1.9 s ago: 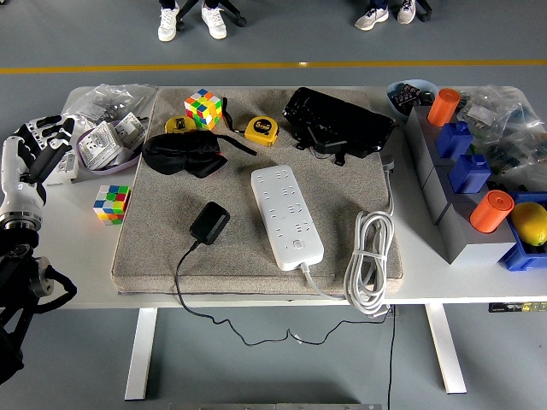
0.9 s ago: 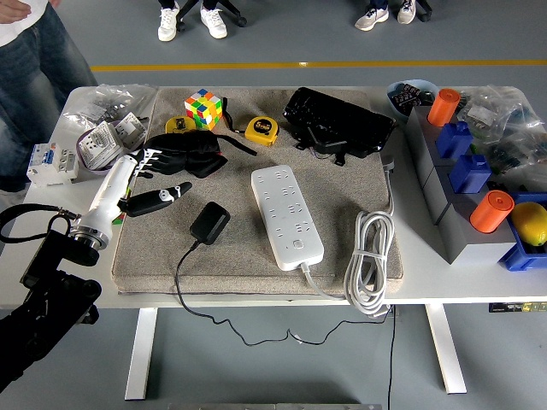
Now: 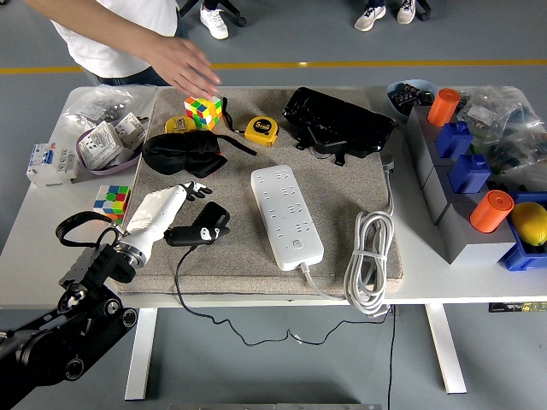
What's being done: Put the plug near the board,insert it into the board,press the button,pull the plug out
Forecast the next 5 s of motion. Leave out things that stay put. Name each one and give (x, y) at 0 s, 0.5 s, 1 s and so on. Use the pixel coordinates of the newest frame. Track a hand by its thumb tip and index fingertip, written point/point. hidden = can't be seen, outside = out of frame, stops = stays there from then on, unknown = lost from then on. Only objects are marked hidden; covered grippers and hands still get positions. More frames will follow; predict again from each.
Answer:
black power adapter plug: (209, 223) (209, 223) (208, 223) (216, 217) (245, 209) (271, 205) (268, 209) (261, 210) (258, 211) stops
black and white robot hand: (228, 231)/(211, 191) (227, 233)/(214, 196) (223, 235)/(213, 199) (230, 228)/(224, 193) (256, 222)/(256, 186) (281, 220)/(285, 185) (279, 224)/(284, 191) (271, 223)/(275, 191) (268, 223)/(273, 192) (266, 224)/(270, 193) (263, 224)/(271, 189)
human hand on the left: (205, 61)/(220, 82) (257, 126)/(267, 152) (271, 141)/(281, 167) (272, 139)/(282, 167) (271, 141)/(283, 167) stops

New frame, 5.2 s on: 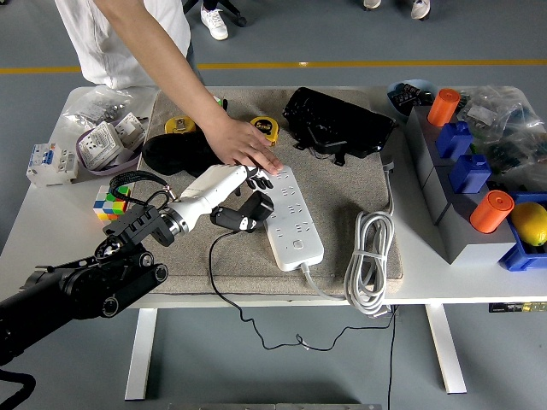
black power adapter plug: (255, 211) (255, 211) (255, 211) (255, 211) (254, 211) (257, 211) (262, 210) (265, 209) stops
black and white robot hand: (262, 224)/(272, 187) (266, 222)/(271, 178) (260, 214)/(254, 171) (256, 216)/(248, 187) (267, 225)/(257, 195) (272, 225)/(264, 197) (281, 227)/(273, 200) (287, 226)/(280, 199) (289, 226)/(283, 200) (290, 218)/(284, 195) (288, 208)/(285, 182)

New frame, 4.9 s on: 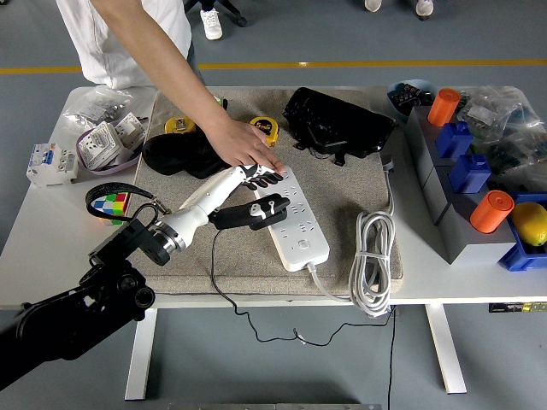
black and white robot hand: (289, 201)/(283, 178) (285, 235)/(295, 199) (288, 263)/(307, 224) (287, 274)/(306, 236) (287, 279)/(307, 243) (288, 279)/(307, 245) (294, 265)/(310, 231) (296, 222)/(303, 196) (280, 182)/(277, 166) (266, 169)/(265, 150) (288, 191)/(289, 165)
human hand on the left: (267, 141)/(285, 171) (269, 144)/(285, 170) (269, 145)/(285, 170) (269, 145)/(285, 170) (269, 145)/(285, 170) (269, 145)/(285, 170) (266, 145)/(283, 169) (243, 131)/(256, 155) (204, 112)/(210, 136) (196, 120)/(199, 141) (239, 138)/(246, 159)

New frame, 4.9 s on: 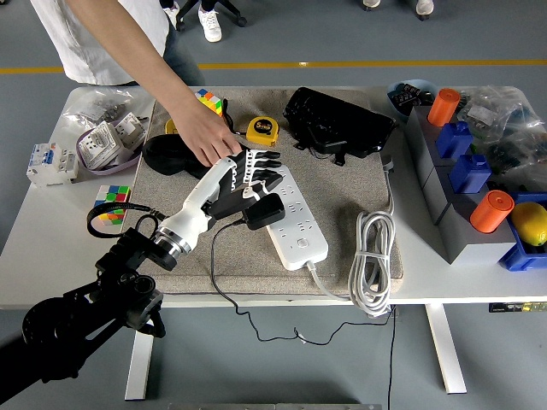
black and white robot hand: (281, 178)/(280, 155) (317, 244)/(325, 206) (305, 265)/(322, 226) (295, 276)/(315, 238) (288, 280)/(309, 243) (285, 281)/(306, 245) (302, 252)/(317, 220) (295, 228)/(294, 192) (288, 221)/(278, 179) (284, 224)/(273, 182) (281, 226)/(271, 190)
human hand on the left: (238, 137)/(242, 155) (244, 143)/(263, 175) (252, 147)/(264, 174) stops

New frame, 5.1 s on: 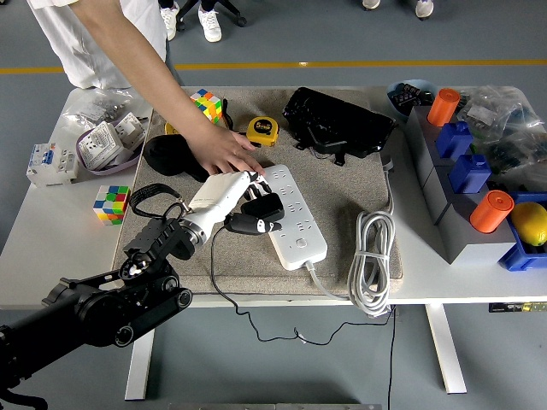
black power adapter plug: (262, 211) (262, 208) (266, 204) (249, 190) (221, 193) (210, 208) (207, 214) (208, 223) stops
black and white robot hand: (281, 226)/(271, 191) (277, 220)/(269, 190) (281, 216)/(273, 186) (263, 201)/(254, 172) (236, 206)/(226, 176) (224, 218)/(215, 189) (220, 224)/(211, 196) (219, 223)/(209, 184) (190, 173)/(183, 146) (141, 149)/(121, 128) (134, 151)/(114, 131)
human hand on the left: (255, 149)/(264, 173) (255, 149)/(264, 173) (252, 146)/(266, 168) (254, 147)/(266, 170) (99, 70)/(101, 85) outside outside outside outside outside outside

